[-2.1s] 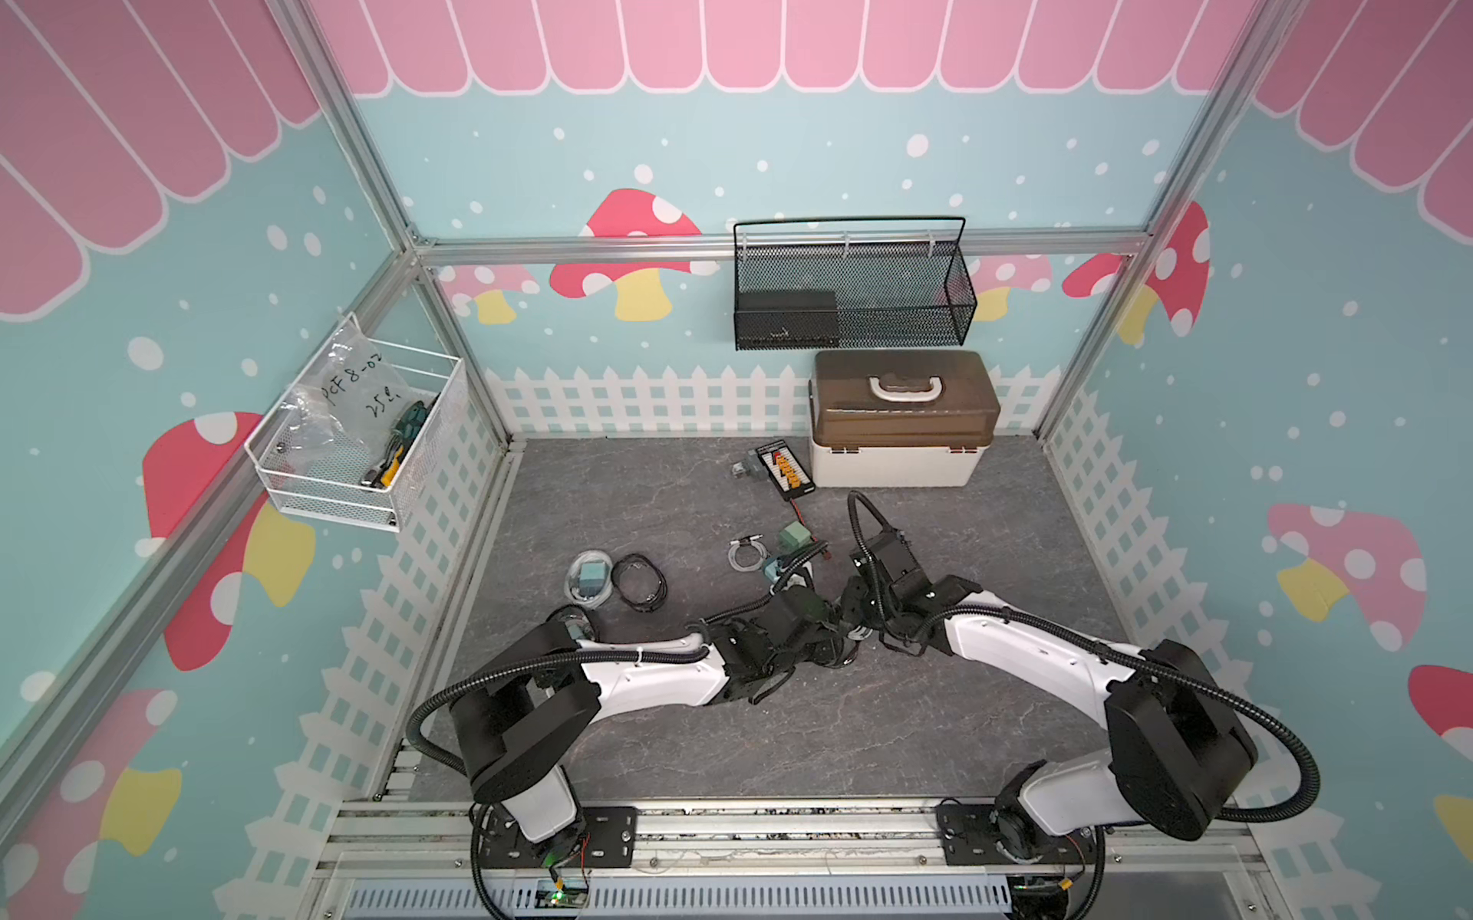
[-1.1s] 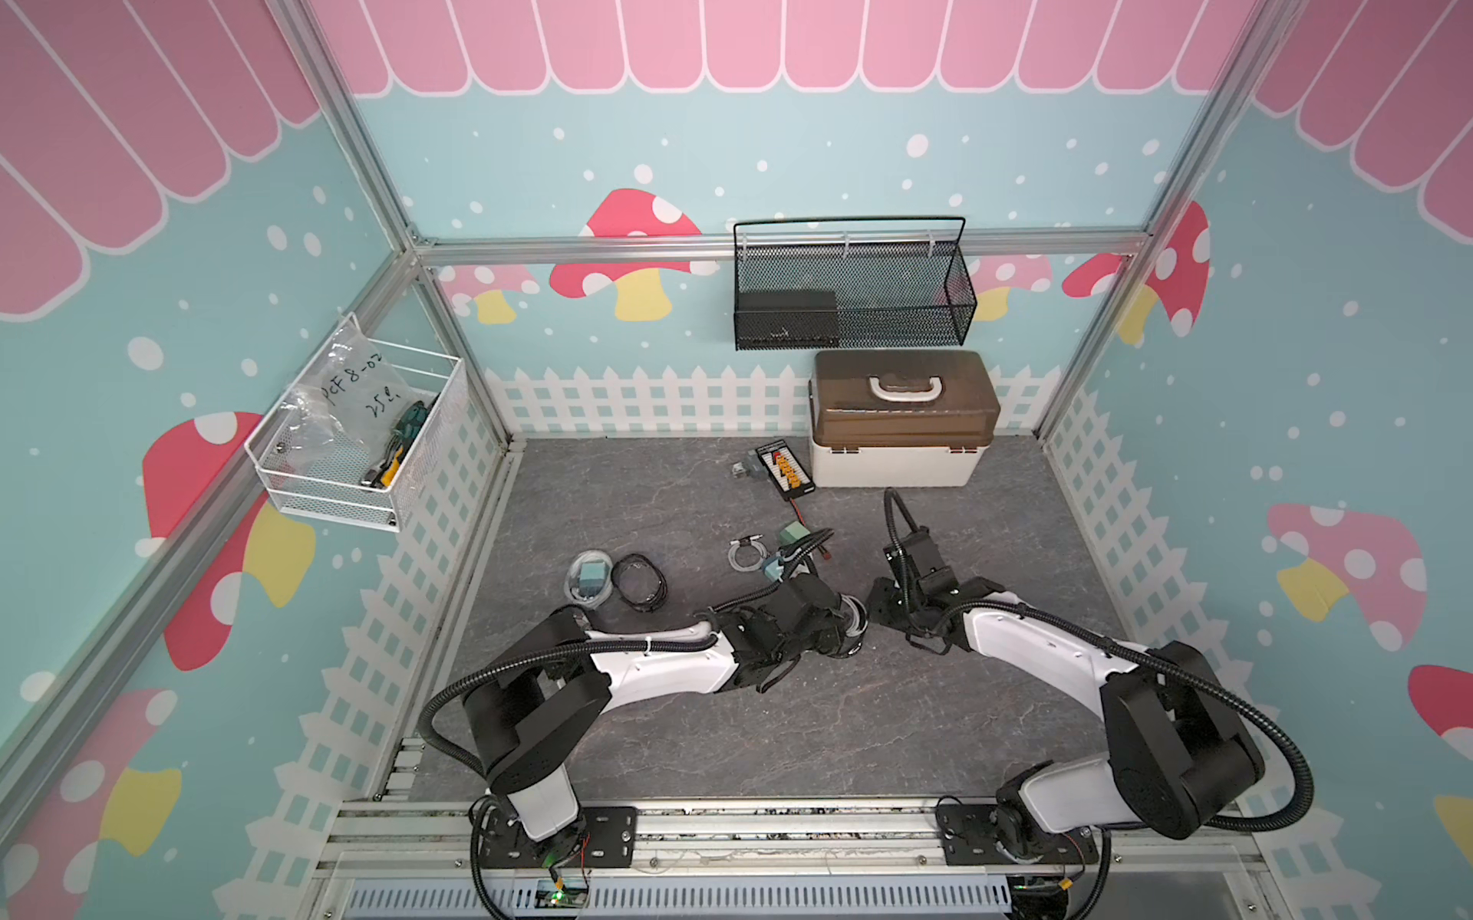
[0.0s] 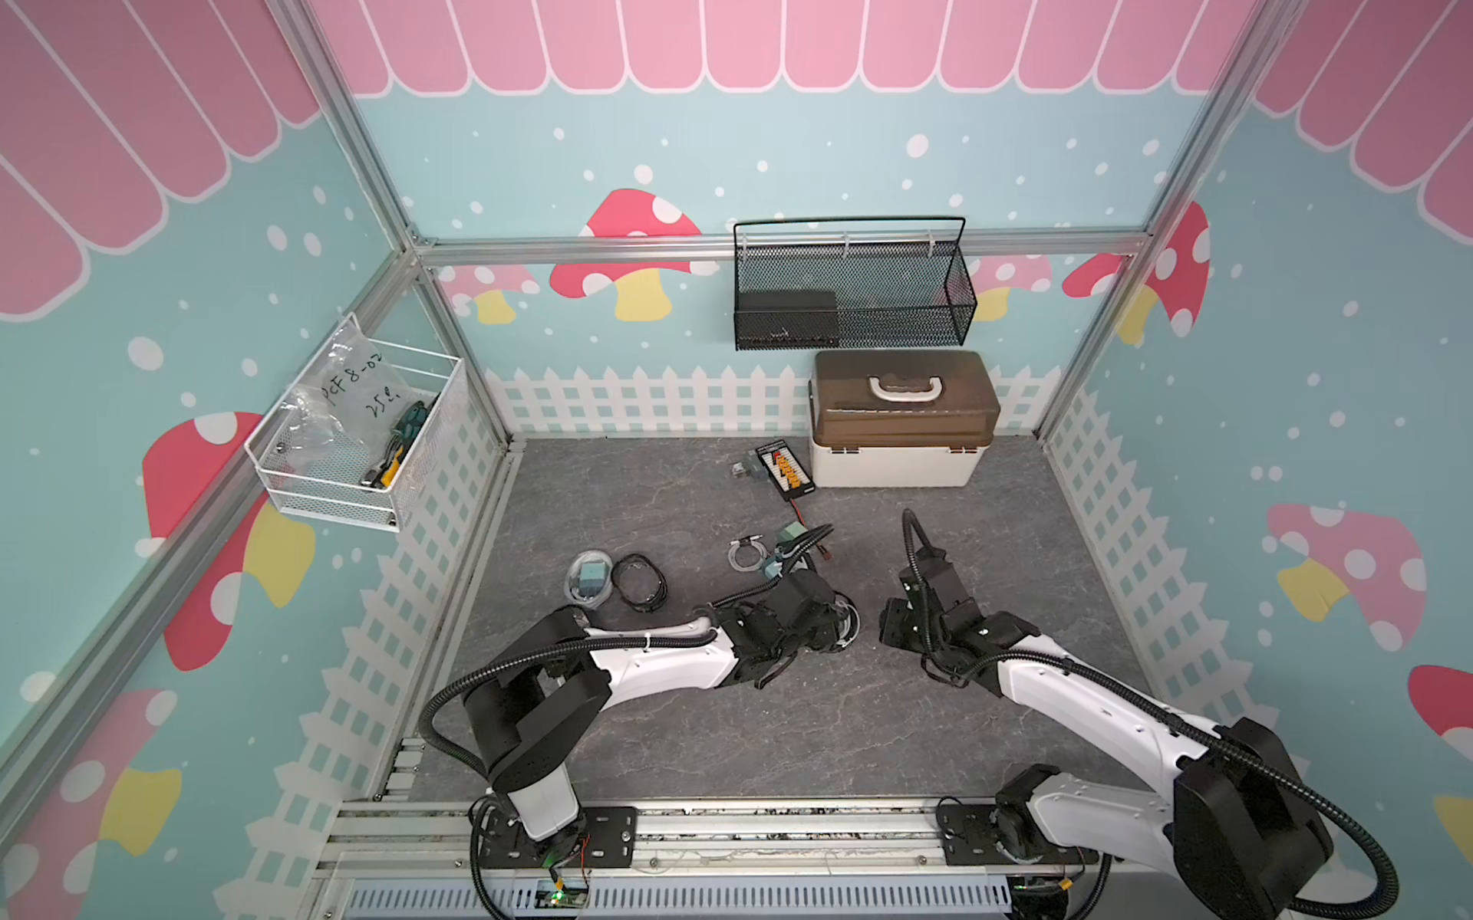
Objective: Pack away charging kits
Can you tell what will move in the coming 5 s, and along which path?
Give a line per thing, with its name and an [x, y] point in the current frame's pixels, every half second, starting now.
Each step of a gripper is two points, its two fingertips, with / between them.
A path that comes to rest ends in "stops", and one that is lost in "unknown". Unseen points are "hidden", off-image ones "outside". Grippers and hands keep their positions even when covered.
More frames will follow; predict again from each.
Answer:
round clear zip case with black rim and coiled white cable: [835, 621] [831, 626] [829, 630] [830, 629] [833, 628] [828, 626] [822, 623] [741, 611] [695, 619] [717, 621] [803, 626]
robot's left gripper: [828, 607]/[829, 607] [830, 609]/[831, 609] [834, 615]/[834, 615] [829, 610]/[829, 610] [830, 611]/[830, 611] [818, 611]/[819, 611] [812, 610]/[812, 610] [712, 599]/[712, 599] [682, 606]/[682, 605] [700, 607]/[701, 607] [791, 612]/[792, 612]
robot's right gripper: [881, 618]/[895, 622] [850, 633]/[851, 633] [836, 626]/[837, 626] [852, 612]/[866, 614] [848, 600]/[867, 602] [838, 605]/[853, 606] [846, 595]/[862, 598] [795, 554]/[828, 552] [760, 567]/[785, 560] [792, 580]/[809, 576] [834, 591]/[852, 590]

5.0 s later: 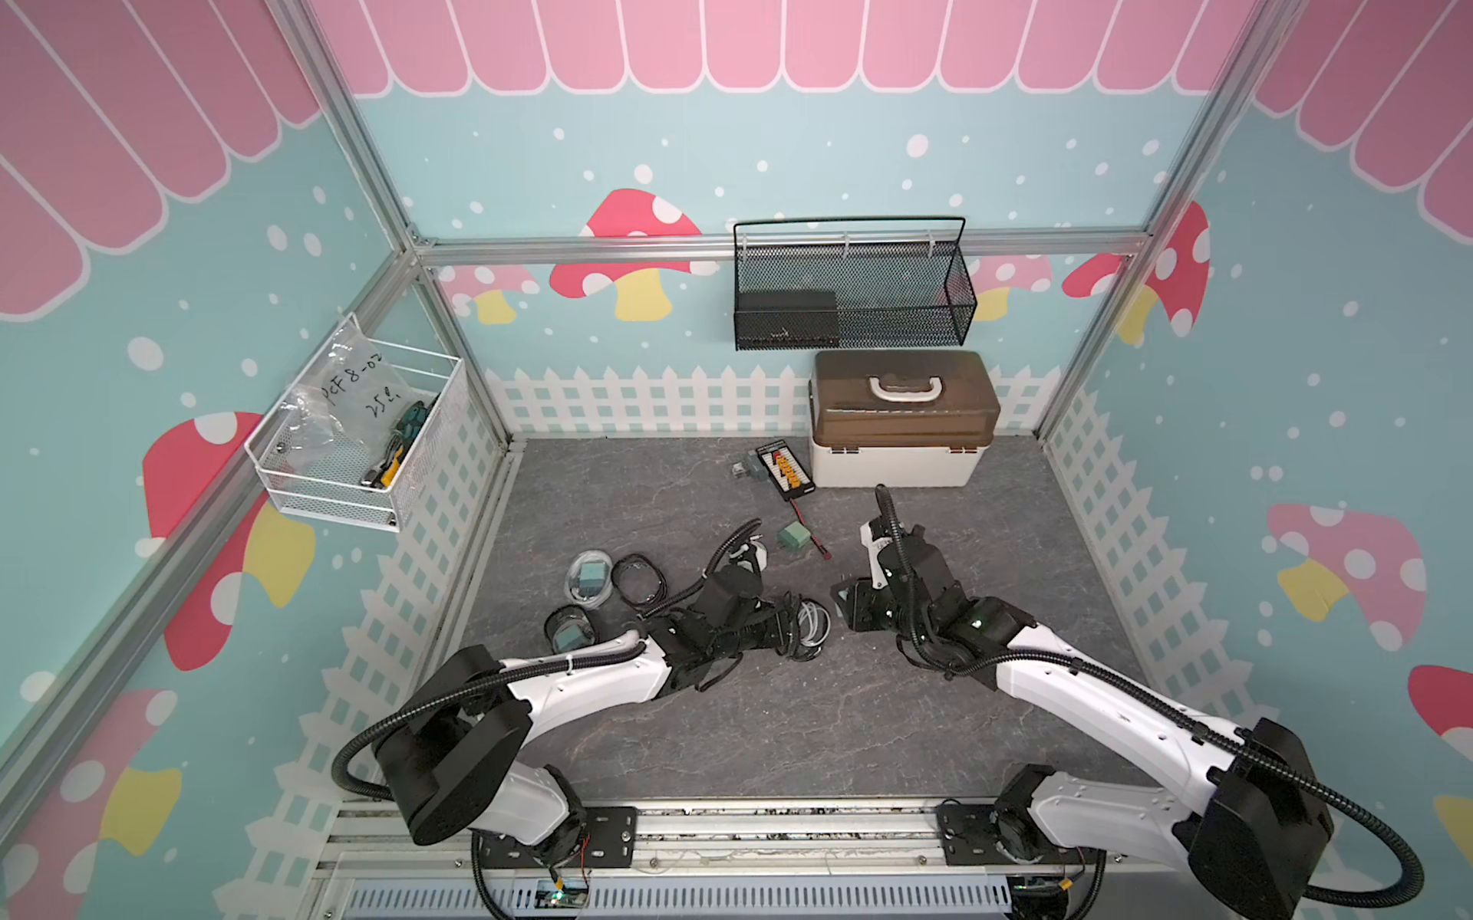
robot's left gripper: [791, 612]/[792, 612] [824, 599]/[825, 599] [820, 599]/[820, 599] [817, 599]/[817, 599] [813, 598]/[813, 598] [811, 594]/[811, 594] [796, 603]/[824, 593] [766, 613]/[797, 602] [792, 611]/[822, 601] stops
robot's right gripper: [834, 591]/[852, 590] [820, 604]/[838, 604] [825, 614]/[843, 614] [818, 612]/[836, 612] [813, 603]/[830, 606] [812, 590]/[846, 597] [866, 583]/[896, 594] [852, 624]/[871, 629] [840, 622]/[847, 623] [831, 617]/[832, 618] [824, 612]/[825, 612]

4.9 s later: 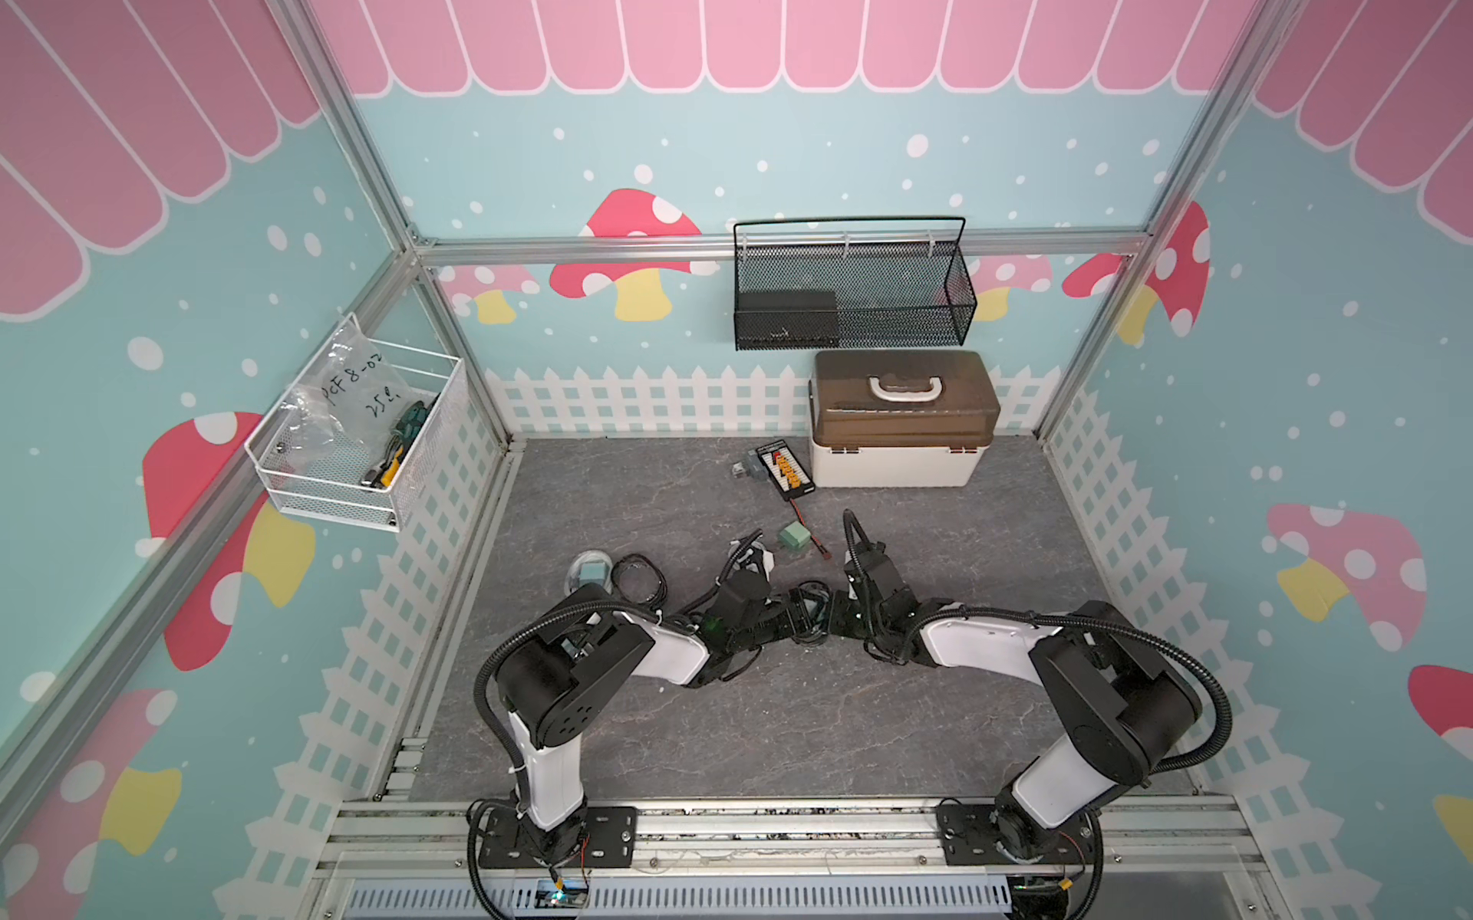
round clear zip case with black rim and coiled white cable: [810, 609] [810, 609] [810, 609] [816, 619] [831, 628] [835, 629] stops
teal charger block: [815, 612] [813, 612] [813, 612] [819, 622] [836, 635] [839, 636] stops
robot's left gripper: [793, 612]/[824, 603] [797, 611]/[825, 601] [799, 614]/[826, 603] [804, 618]/[830, 608] [808, 624]/[838, 615] [812, 622]/[845, 616] [816, 630]/[850, 627] [805, 624]/[840, 619] [828, 621]/[857, 615] [834, 622]/[861, 615] [836, 633]/[855, 625]
robot's right gripper: [824, 612]/[825, 612] [820, 608]/[828, 609] [820, 611]/[822, 611] [830, 620]/[852, 622] [856, 604]/[881, 609] [861, 623]/[888, 629] [858, 629]/[865, 630] stops

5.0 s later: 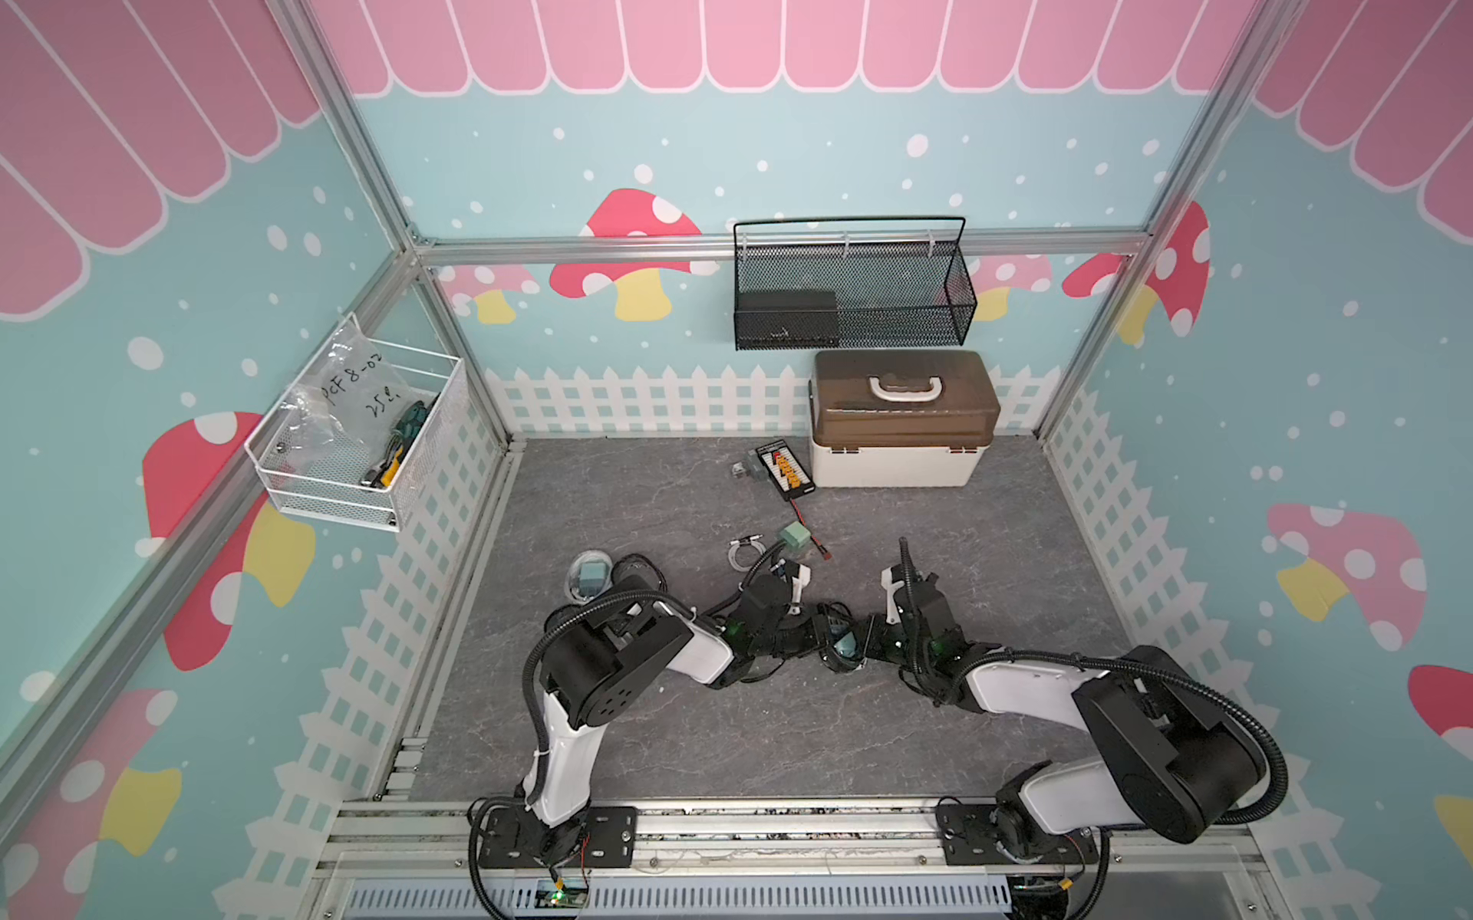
round clear zip case with black rim and coiled white cable: [840, 637] [842, 637] [844, 641] [842, 646] [837, 638] [822, 599] [809, 584] [805, 580] stops
teal charger block: [845, 644] [847, 646] [848, 650] [844, 653] [839, 645] [825, 604] [809, 589] stops
robot's left gripper: [836, 633]/[855, 625] [836, 633]/[855, 625] [841, 639]/[861, 631] [848, 647]/[866, 641] [849, 647]/[861, 643] [838, 599]/[848, 595] [824, 573]/[832, 573] stops
robot's right gripper: [853, 627]/[854, 628] [875, 601]/[890, 606] [870, 645]/[882, 649] [857, 641]/[859, 642] [861, 643]/[870, 646] [875, 615]/[889, 617] [843, 610]/[856, 606] [829, 595]/[840, 592] [821, 589]/[825, 588] [820, 586]/[822, 586] [829, 586]/[845, 581]

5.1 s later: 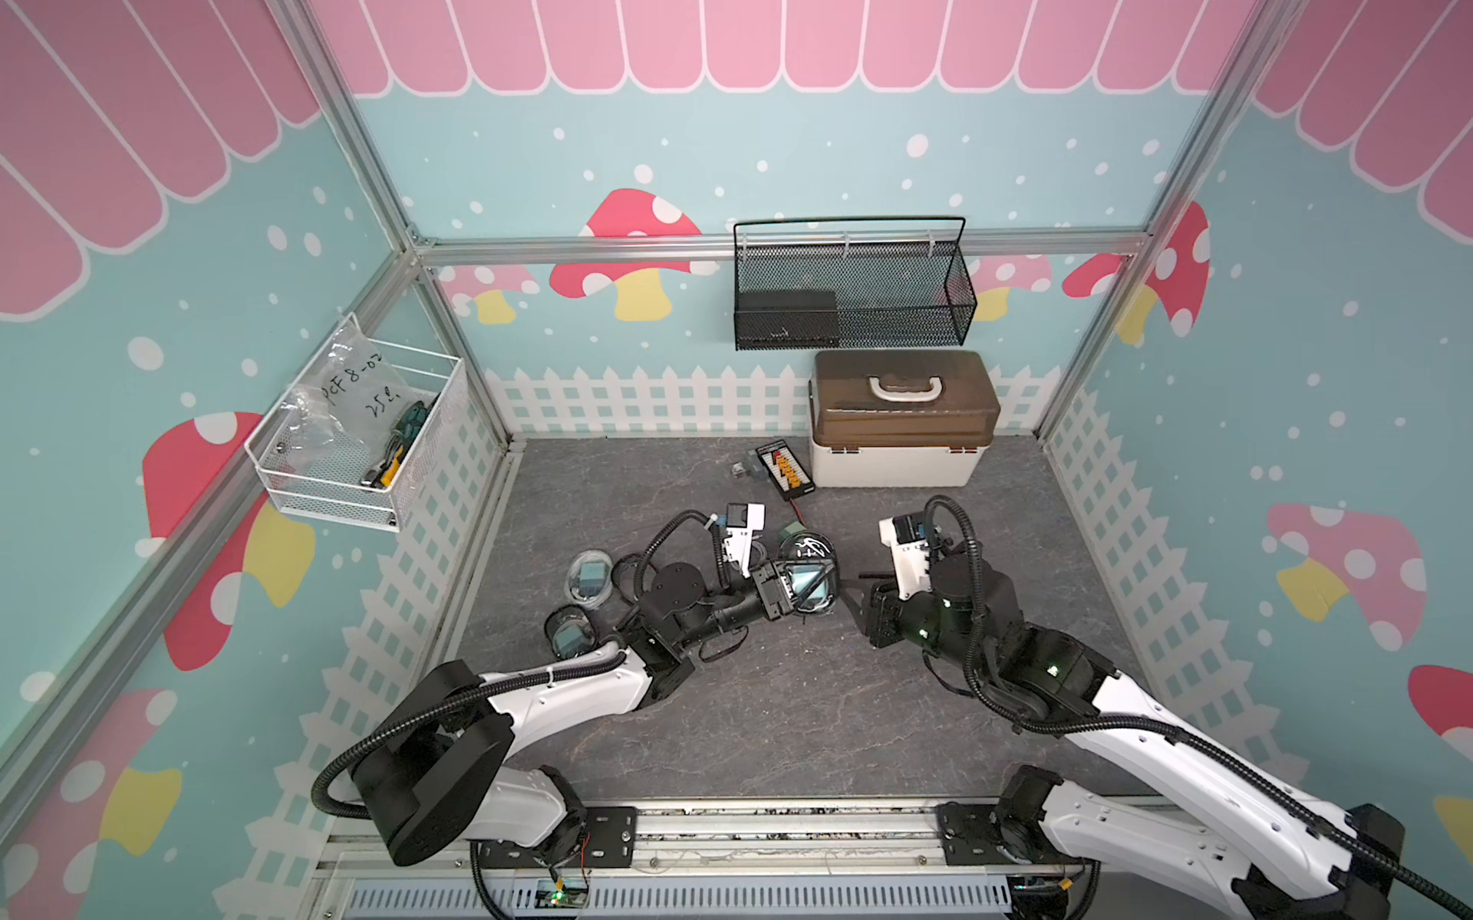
round clear zip case with black rim and coiled white cable: [803, 570] [762, 538] [769, 524] [771, 513] [770, 511] [766, 509] [748, 526] [720, 544] [711, 537] stops
teal charger block: [806, 580] [764, 547] [772, 539] [776, 528] [776, 525] [770, 525] [753, 539] [727, 556] [717, 550] stops
robot's left gripper: [827, 563]/[833, 563] [775, 523]/[785, 522] [782, 492]/[797, 504] [790, 485]/[806, 498] [786, 480]/[803, 492] [777, 478]/[796, 488] [761, 493]/[779, 502] [728, 510]/[742, 518] stops
robot's right gripper: [837, 584]/[857, 578] [804, 599]/[819, 588] [786, 606]/[798, 586] [764, 587]/[777, 565] [760, 565]/[773, 548] [763, 549]/[764, 547] [768, 555]/[769, 553] [793, 538]/[794, 537] [763, 576]/[783, 554] [735, 578]/[760, 547] [742, 556]/[745, 553]

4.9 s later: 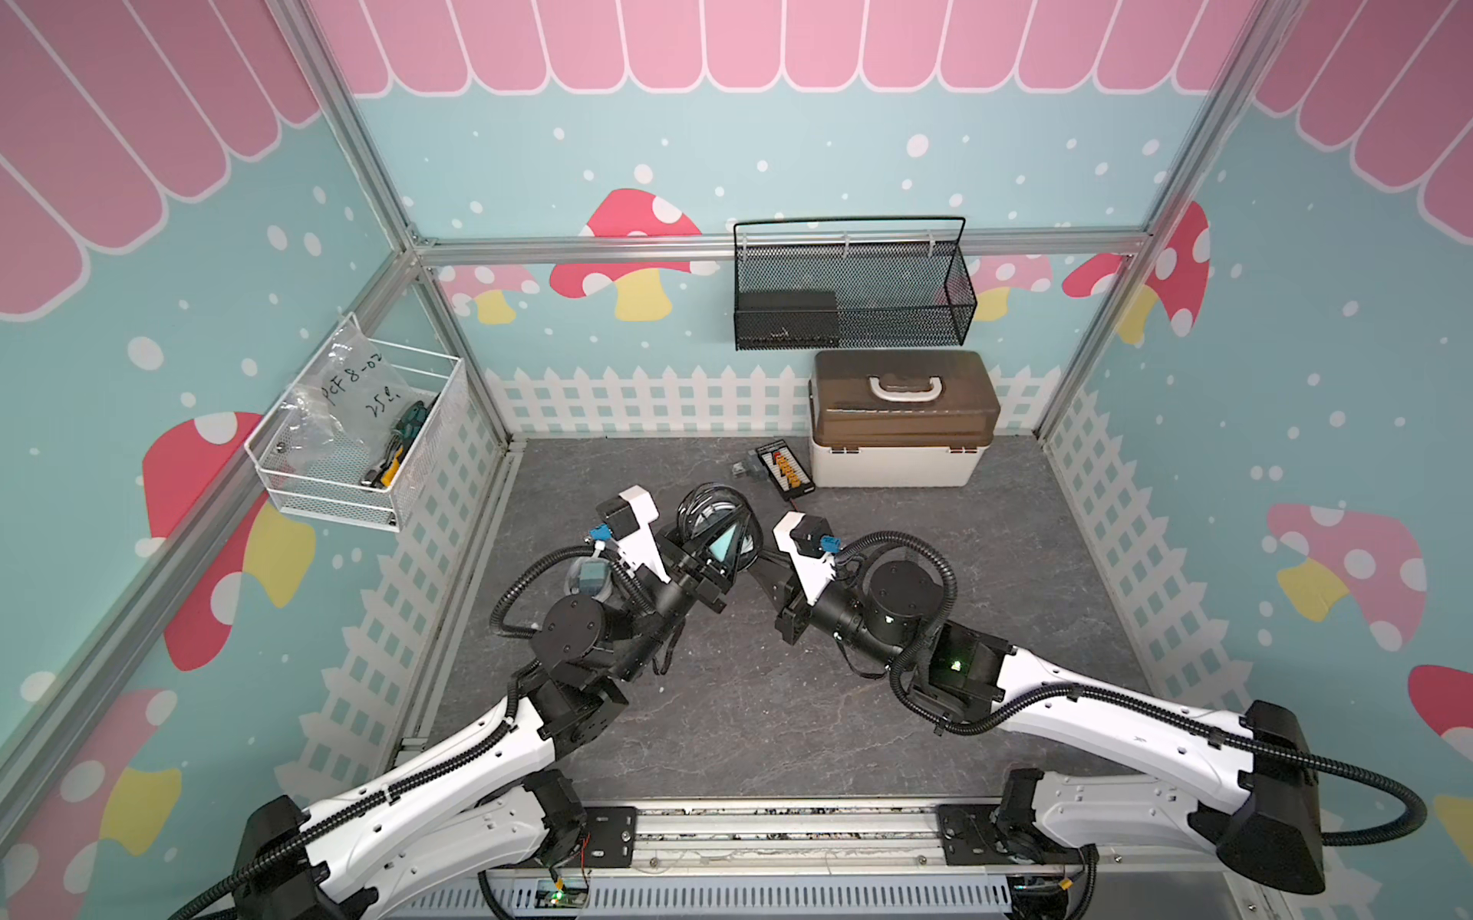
round clear zip case with black rim and coiled white cable: [716, 529] [716, 529] [707, 552] [704, 557] [697, 547] [699, 551] [699, 555] [697, 555] [700, 551] [713, 558] [718, 555]
teal charger block: [725, 543] [725, 543] [714, 566] [714, 570] [702, 552] [705, 560] [706, 566] [704, 567] [704, 563] [716, 569] [720, 567]
robot's left gripper: [732, 502]/[746, 510] [732, 502]/[746, 510] [722, 526]/[736, 534] [722, 532]/[739, 546] [731, 533]/[746, 547] [713, 528]/[722, 537] [714, 533]/[726, 541] [714, 531]/[726, 538] [715, 530]/[723, 536] [737, 544]/[741, 550] [742, 541]/[745, 547]
robot's right gripper: [740, 558]/[746, 552] [743, 556]/[744, 555] [744, 568]/[745, 567] [742, 558]/[743, 557] [738, 553]/[739, 551] [739, 556]/[741, 554] [746, 552]/[748, 551] [744, 553]/[746, 551] [750, 553]/[751, 551] [776, 580]/[777, 578] [771, 574]/[786, 551]

